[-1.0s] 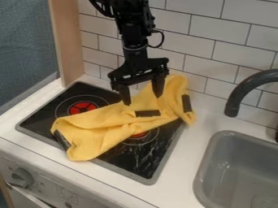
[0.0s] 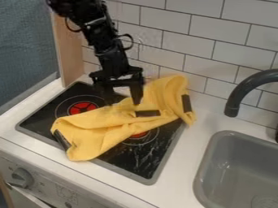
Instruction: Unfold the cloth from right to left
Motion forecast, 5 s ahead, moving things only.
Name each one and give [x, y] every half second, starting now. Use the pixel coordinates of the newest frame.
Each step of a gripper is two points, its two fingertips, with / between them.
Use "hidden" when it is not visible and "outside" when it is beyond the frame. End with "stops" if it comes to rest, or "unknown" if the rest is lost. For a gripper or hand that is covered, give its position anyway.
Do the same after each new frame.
yellow cloth: [125, 118] [125, 118] [125, 118] [125, 118] [126, 119] [127, 119] [127, 119] [126, 119] [120, 115] [110, 109] [98, 112]
black robot gripper: [110, 105]/[137, 104] [115, 104]/[136, 106] [119, 106]/[139, 109] [125, 108]/[143, 113] [132, 112]/[146, 119] [135, 114]/[143, 120] [136, 114]/[142, 120] [129, 107]/[136, 113] [114, 92]/[121, 97] [97, 77]/[103, 81] [84, 82]/[90, 86]

